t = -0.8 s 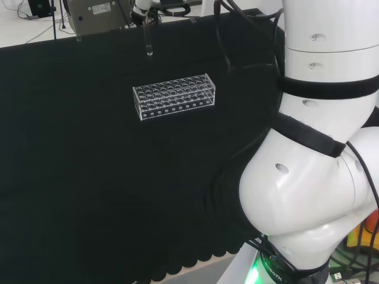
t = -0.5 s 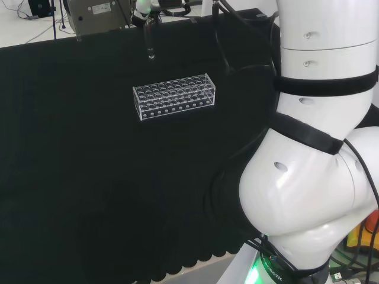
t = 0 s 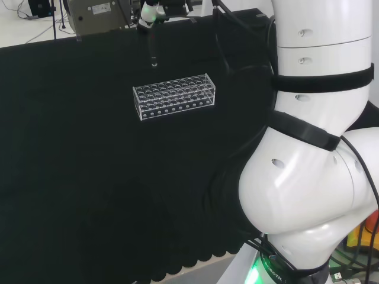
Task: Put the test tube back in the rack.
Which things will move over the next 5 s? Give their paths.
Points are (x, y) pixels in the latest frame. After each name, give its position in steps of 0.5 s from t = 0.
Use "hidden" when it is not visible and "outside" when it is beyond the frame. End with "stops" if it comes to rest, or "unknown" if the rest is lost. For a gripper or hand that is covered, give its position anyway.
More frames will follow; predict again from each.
clear glass test tube: (152, 46) (154, 57) (154, 63) (150, 66) (149, 67) (153, 67) (155, 66) (156, 62) (157, 58) (157, 59) (155, 63)
robot's hand: (144, 27) (146, 40) (147, 47) (144, 50) (143, 53) (144, 53) (151, 53) (156, 53) (153, 44) (149, 47) (148, 52)

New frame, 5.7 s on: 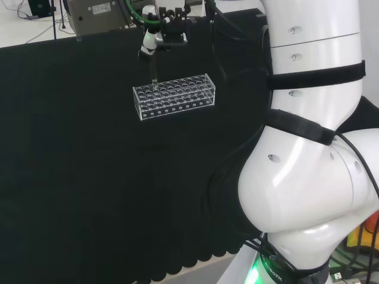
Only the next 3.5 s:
clear glass test tube: (153, 69) (153, 73) (154, 75) (155, 80) (155, 86) (155, 91) (151, 91) (150, 91)
robot's hand: (146, 55) (146, 59) (147, 61) (149, 69) (149, 74) (147, 81) (147, 84) (135, 63)

